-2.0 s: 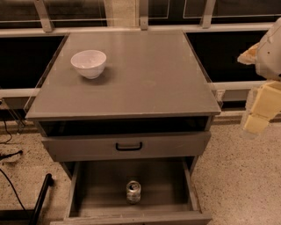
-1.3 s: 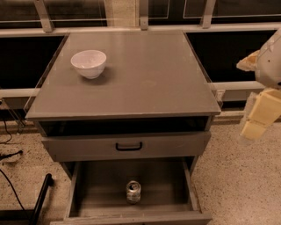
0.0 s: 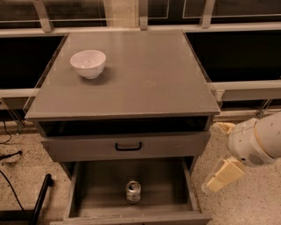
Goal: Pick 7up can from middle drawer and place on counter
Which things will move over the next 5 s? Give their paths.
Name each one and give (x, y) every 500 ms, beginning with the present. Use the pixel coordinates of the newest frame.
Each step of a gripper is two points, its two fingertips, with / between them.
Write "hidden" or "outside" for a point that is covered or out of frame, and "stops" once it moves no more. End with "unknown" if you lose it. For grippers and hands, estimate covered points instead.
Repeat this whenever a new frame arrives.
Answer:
robot gripper with yellow fingers: (213, 125)/(205, 190) (212, 132)/(203, 196) (206, 150)/(195, 212) (196, 169)/(185, 223) (191, 174)/(181, 223) (187, 173)/(177, 223) (179, 172)/(169, 223) (169, 171)/(159, 220) (159, 171)/(149, 214) (154, 173)/(145, 213) (150, 176)/(141, 212)

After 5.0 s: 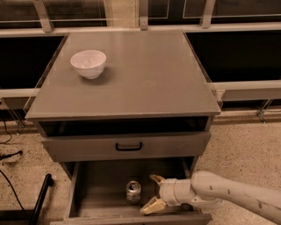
7up can: (133, 192) (133, 192) (133, 192) (133, 192) (133, 192) (132, 194) (132, 195) (133, 187) (137, 179) (139, 172) (139, 167)
robot gripper with yellow fingers: (150, 176)/(141, 212) (145, 177)/(137, 209) (140, 178)/(132, 208) (135, 178)/(128, 208) (130, 178)/(123, 208) (127, 182)/(123, 202) (126, 184)/(123, 201) (127, 175)/(124, 193) (131, 167)/(126, 186) (133, 159)/(128, 179) (133, 154)/(127, 175)

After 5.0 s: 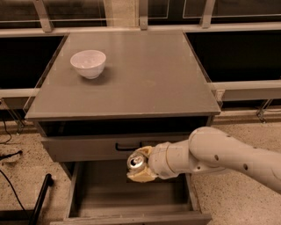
7up can: (139, 167) (138, 156) (134, 132) (129, 106) (122, 82) (120, 77) (119, 76) (122, 78) (124, 80) (125, 83) (127, 86)
robot gripper with yellow fingers: (133, 154)/(127, 175) (130, 140)/(124, 163) (126, 114)/(118, 139) (122, 86)/(111, 111) (119, 64)/(105, 85) (119, 60)/(104, 78) (119, 58)/(104, 75) (119, 60)/(106, 75) (120, 62)/(108, 76) (121, 65)/(109, 78) (122, 67)/(111, 80)

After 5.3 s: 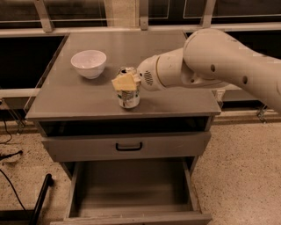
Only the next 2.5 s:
robot gripper with yellow fingers: (123, 69)/(112, 81) (124, 70)/(113, 83) (124, 71)/(113, 83) (124, 71)/(113, 84) (122, 72)/(107, 90) (119, 73)/(101, 96)

